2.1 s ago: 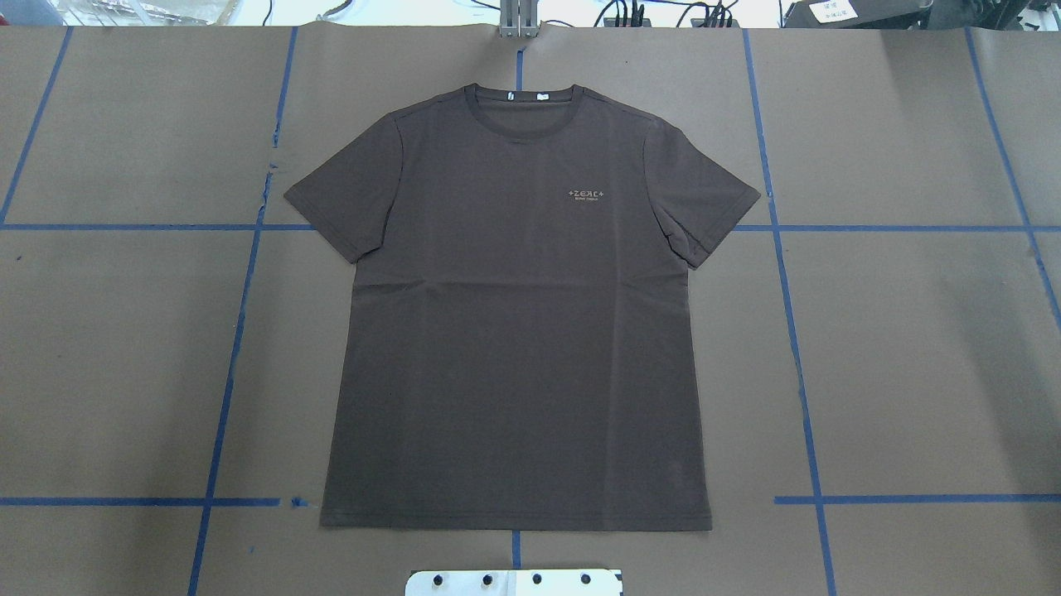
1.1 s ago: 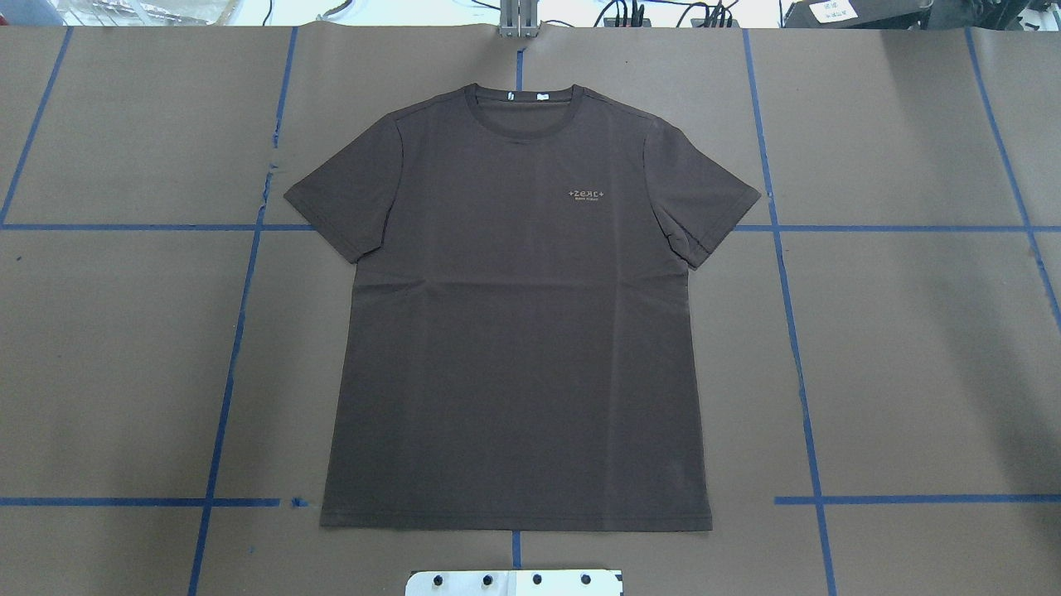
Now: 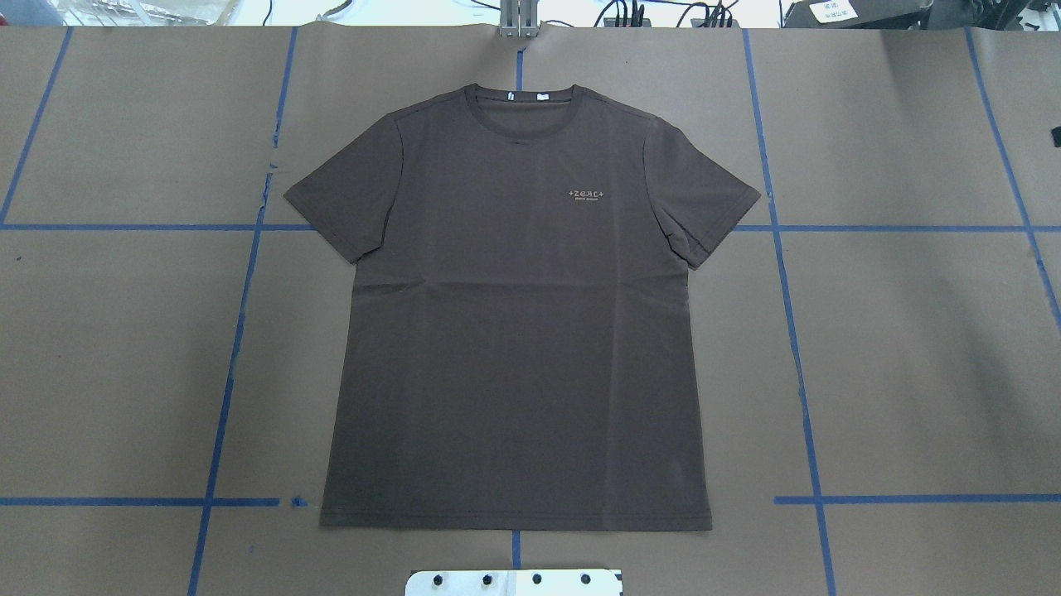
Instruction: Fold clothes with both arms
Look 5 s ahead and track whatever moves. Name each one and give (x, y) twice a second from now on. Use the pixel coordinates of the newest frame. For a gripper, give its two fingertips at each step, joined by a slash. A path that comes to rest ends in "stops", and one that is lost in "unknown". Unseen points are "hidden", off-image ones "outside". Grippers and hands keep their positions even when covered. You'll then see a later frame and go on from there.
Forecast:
robot's right gripper: (1019, 133)/outside (802, 115)/(855, 118) (723, 148)/(761, 151) (725, 175)/(757, 177) (728, 183)/(759, 184) (731, 188)/(762, 189) (732, 190)/(760, 191) (742, 185)/(743, 185) (701, 165)/(702, 165) (638, 169)/(639, 169) (628, 175)/(629, 175)

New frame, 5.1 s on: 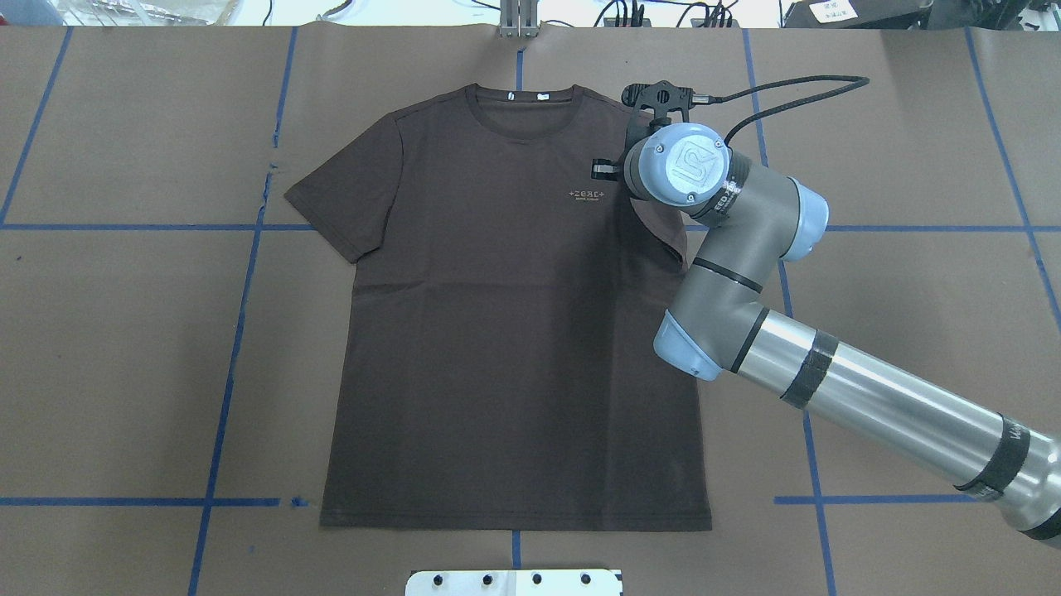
robot's left gripper: outside outside outside (6, 114)/(60, 138) (187, 152)/(215, 150) (272, 169)/(294, 166) (293, 182)/(314, 179) (289, 186)/(311, 184) (286, 188)/(308, 186) (286, 189)/(308, 187) (298, 184)/(301, 184)
robot's right gripper: (627, 175)/(629, 175) (614, 165)/(625, 166) (600, 139)/(652, 143) (696, 113)/(756, 108) (829, 108)/(888, 97) (850, 112)/(909, 101) (853, 113)/(912, 102) stops

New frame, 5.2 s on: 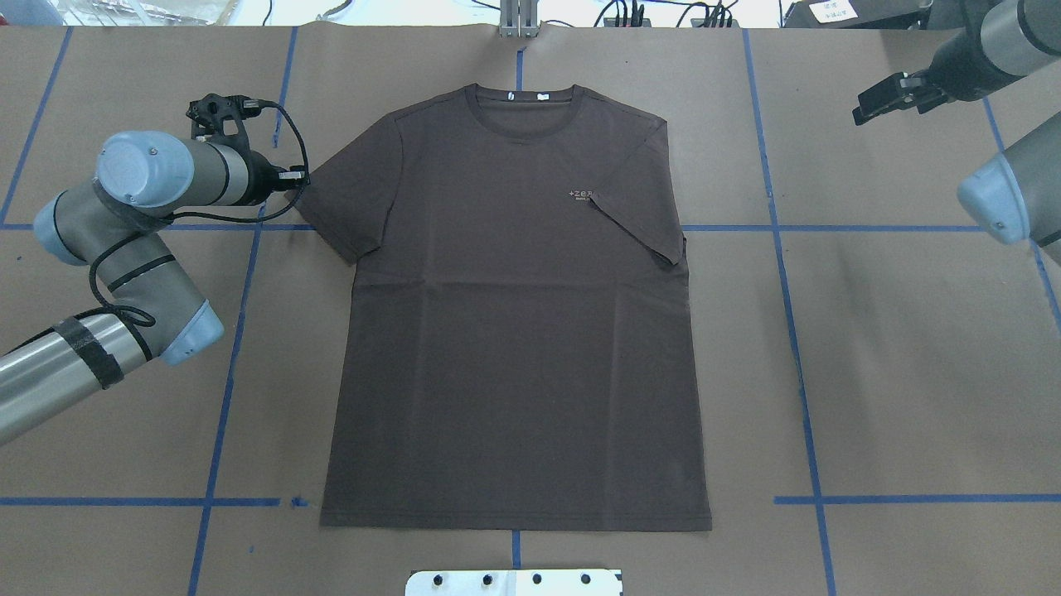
robot's left gripper: (301, 183)/(301, 183) (291, 186)/(305, 186) (281, 185)/(314, 186) (283, 187)/(315, 188) (284, 190)/(314, 191) (297, 190)/(306, 190) (312, 185)/(313, 185) (383, 178)/(384, 177) (415, 182)/(416, 182) (408, 183)/(427, 180) (390, 206)/(448, 199)
robot's right gripper: (858, 118)/(917, 107) (858, 119)/(917, 108) (858, 119)/(917, 108) (859, 119)/(918, 108) (859, 120)/(918, 109) (860, 120)/(919, 109) (860, 120)/(919, 109) (859, 120)/(918, 109) (858, 120)/(917, 109) (858, 120)/(917, 109) (825, 141)/(886, 136)

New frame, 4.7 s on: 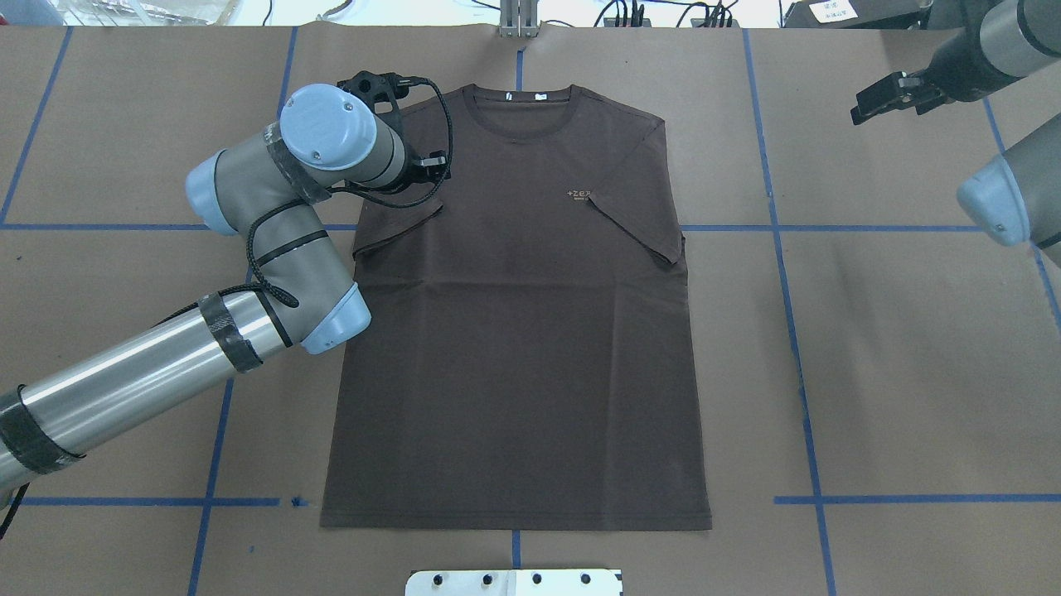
robot's left gripper: (401, 185)/(436, 179) (392, 229)/(450, 224) (386, 329)/(446, 326) (342, 423)/(402, 417) (342, 513)/(375, 504) (334, 525)/(366, 517) (328, 526)/(360, 518) (325, 527)/(357, 519) (319, 527)/(353, 520) (336, 524)/(345, 522) (341, 521)/(341, 521)
robot's right gripper: (855, 118)/(914, 109) (798, 175)/(860, 172) (736, 320)/(801, 327) (690, 439)/(753, 452) (685, 473)/(745, 487) (684, 475)/(745, 490) (683, 477)/(745, 491) (683, 476)/(745, 490) (684, 476)/(746, 490) (685, 475)/(746, 489) (681, 481)/(740, 496)

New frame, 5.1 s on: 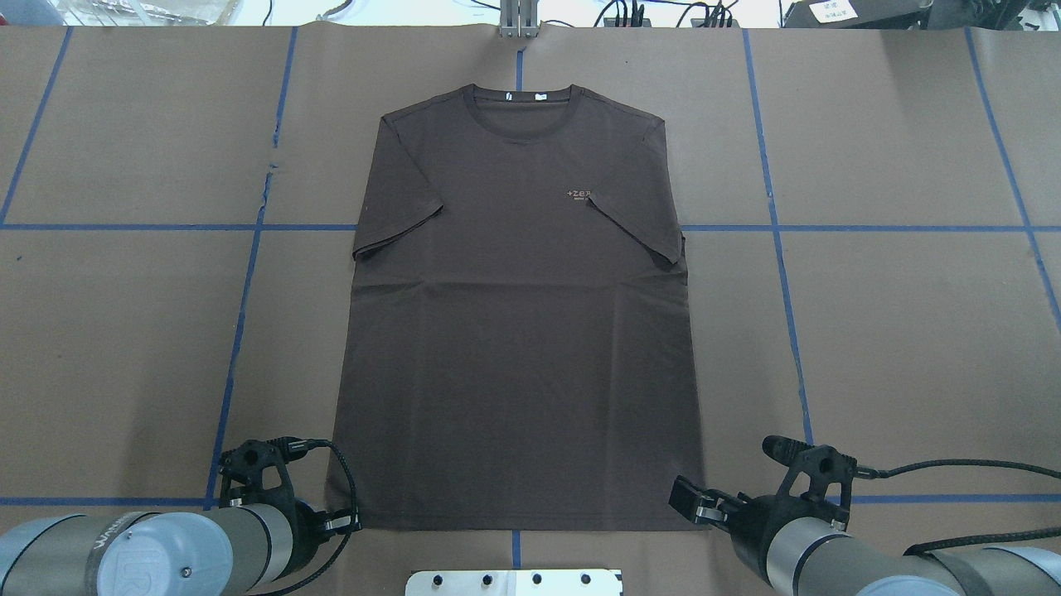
dark gray T-shirt: (519, 315) (519, 315) (519, 315) (519, 315) (519, 315) (523, 360) (522, 343) (519, 307) (519, 295) (519, 286) (519, 278)
robot's left gripper: (341, 521)/(342, 521) (346, 523)/(347, 523) (348, 523)/(349, 523) (348, 523)/(349, 523) (350, 523)/(350, 523) (336, 554)/(337, 553) (315, 536)/(316, 536) (319, 330)/(320, 330) (333, 232)/(333, 232) (347, 204)/(348, 204) (355, 197)/(356, 197)
robot's right gripper: (680, 483)/(738, 498) (678, 499)/(723, 513) (679, 506)/(722, 519) (685, 510)/(714, 520) (701, 516)/(702, 516) (727, 530)/(729, 531) (756, 526)/(758, 527) (714, 366)/(716, 367) (721, 235)/(722, 236) (687, 198)/(689, 198) (670, 190)/(671, 191)

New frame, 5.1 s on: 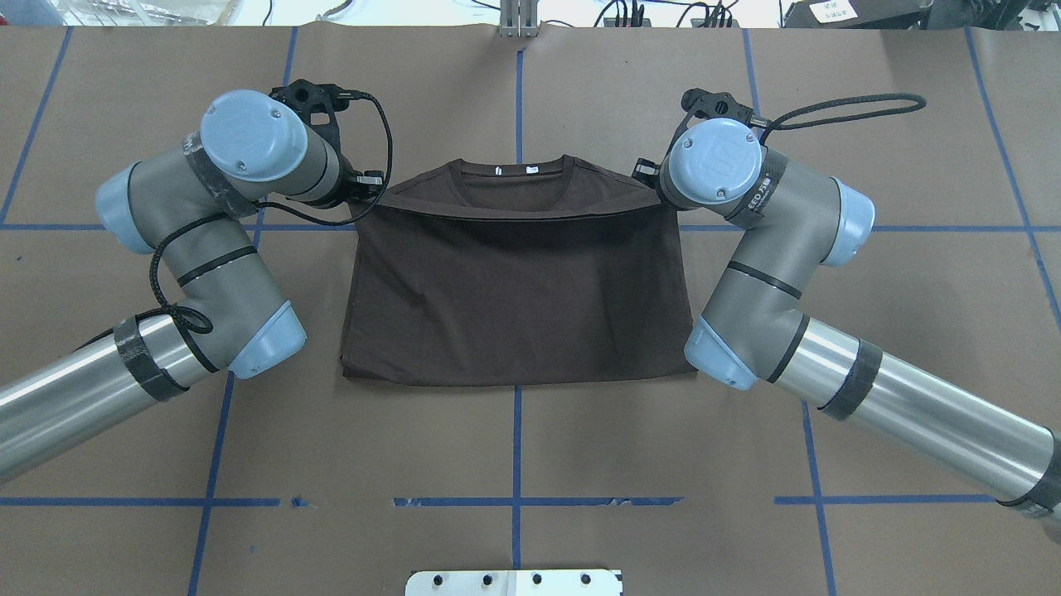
dark gray T-shirt: (519, 276) (519, 276) (519, 276) (519, 276) (519, 276) (519, 276) (519, 276) (502, 268) (464, 250) (437, 224) (431, 209)
robot's left gripper: (355, 197)/(356, 197) (356, 198)/(357, 198) (322, 212)/(368, 215) (291, 318)/(352, 322) (330, 373)/(359, 370) (346, 373)/(368, 370) (365, 369)/(368, 369) (342, 339)/(343, 339) (274, 205)/(275, 205) (306, 110)/(307, 110) (278, 100)/(311, 103)
robot's right gripper: (671, 191)/(672, 191) (675, 192)/(676, 192) (653, 179)/(692, 188) (644, 176)/(703, 188) (645, 175)/(705, 187) (646, 175)/(705, 188) (649, 178)/(708, 190) (650, 178)/(709, 190) (650, 178)/(708, 190) (644, 176)/(703, 189) (600, 179)/(655, 197)

